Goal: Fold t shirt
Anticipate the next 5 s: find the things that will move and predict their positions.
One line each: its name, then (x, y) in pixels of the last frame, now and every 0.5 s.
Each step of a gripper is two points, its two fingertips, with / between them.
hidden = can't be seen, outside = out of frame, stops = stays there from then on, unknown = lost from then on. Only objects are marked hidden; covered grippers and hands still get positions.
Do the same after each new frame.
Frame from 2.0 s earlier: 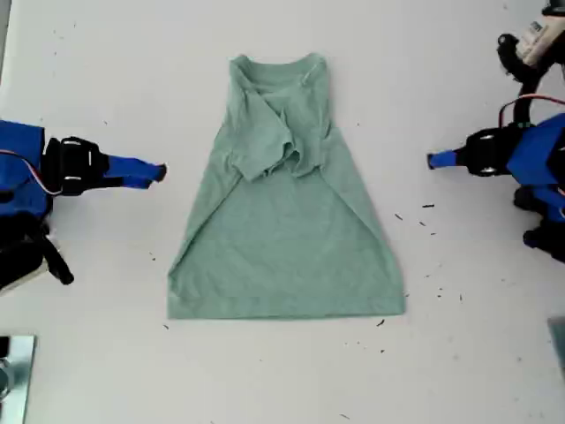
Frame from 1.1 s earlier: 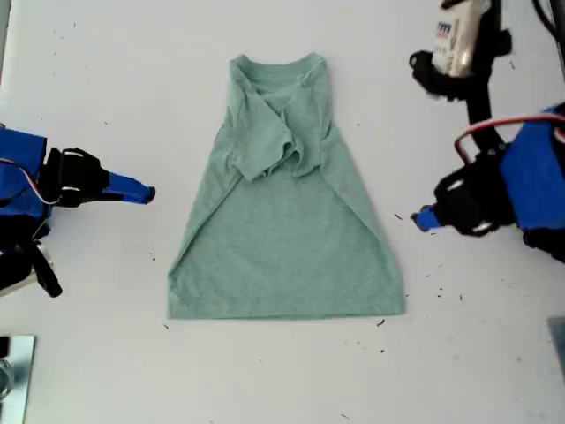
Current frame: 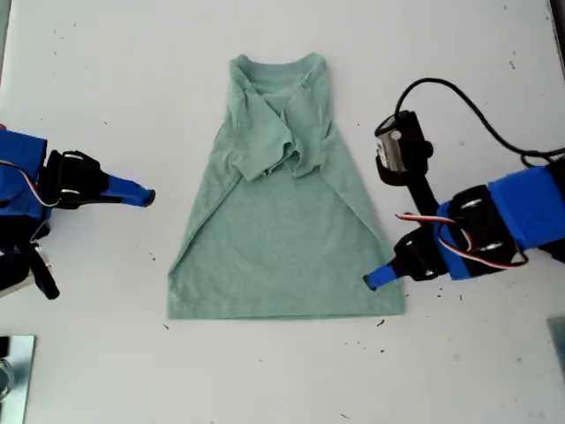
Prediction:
green t-shirt: (284, 216) (290, 215) (303, 222) (285, 217) stops
robot's left gripper: (152, 202)/(152, 202) (151, 205)/(151, 205) (151, 207)/(151, 207) (150, 211)/(150, 210) (150, 212)/(150, 212) (149, 214)/(149, 214) (136, 232)/(136, 232) (145, 281)/(146, 281) (166, 301)/(183, 306) (181, 280)/(220, 290) (215, 286)/(228, 289)
robot's right gripper: (415, 252)/(373, 272) (401, 263)/(396, 266) (403, 264)/(402, 264) (328, 276)/(327, 277) (295, 286)/(267, 303) (353, 263)/(349, 266) (440, 209)/(438, 210) (440, 204)/(438, 206) (436, 205)/(434, 206) (431, 205)/(429, 207) (435, 214)/(433, 215)

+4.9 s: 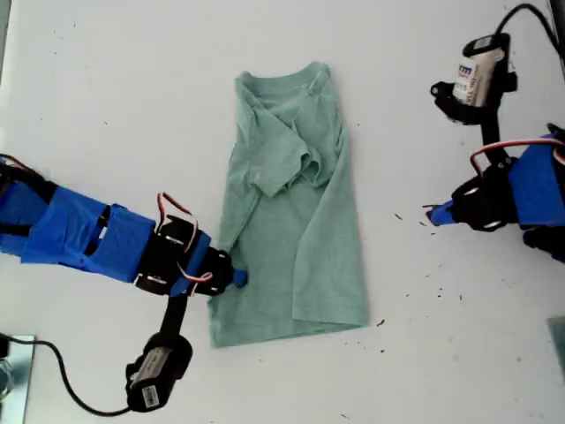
green t-shirt: (288, 217) (256, 224) (267, 211) (274, 210) (269, 202) (269, 202) (269, 202) (270, 202) (271, 202) (272, 204) (275, 210)
robot's left gripper: (209, 282)/(233, 288) (183, 270)/(183, 270) (238, 283)/(239, 283) (276, 276)/(305, 285) (192, 239)/(216, 242) (136, 230)/(137, 230) (160, 279)/(192, 292) (204, 291)/(241, 311) (221, 289)/(245, 300) (239, 304)/(241, 305) (253, 316)/(255, 317)
robot's right gripper: (434, 213)/(432, 214) (438, 215)/(436, 216) (437, 217)/(435, 218) (437, 223)/(435, 224) (441, 222)/(438, 223) (442, 222)/(440, 223) (381, 252)/(349, 275) (302, 288)/(271, 311) (290, 302)/(260, 320) (317, 306)/(315, 307) (310, 316)/(284, 334)

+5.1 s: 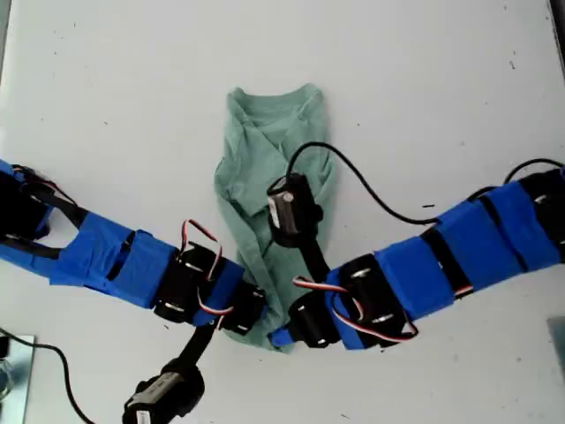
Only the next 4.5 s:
green t-shirt: (275, 211) (276, 214) (277, 217) (277, 220) (276, 222) (277, 200) (279, 174) (279, 167) stops
robot's left gripper: (255, 317)/(257, 318) (262, 319)/(264, 321) (264, 320)/(266, 322) (264, 365)/(266, 367) (272, 322)/(273, 323) (290, 224)/(300, 227) (221, 89)/(248, 80) (159, 137)/(168, 127) (157, 180)/(164, 175) (157, 180)/(164, 176)
robot's right gripper: (310, 317)/(280, 337) (311, 317)/(280, 333) (310, 315)/(306, 317) (298, 346)/(295, 349) (297, 284)/(294, 287) (296, 193)/(292, 195) (377, 80)/(354, 72) (421, 154)/(403, 150) (433, 177)/(414, 173) (435, 170)/(420, 176)

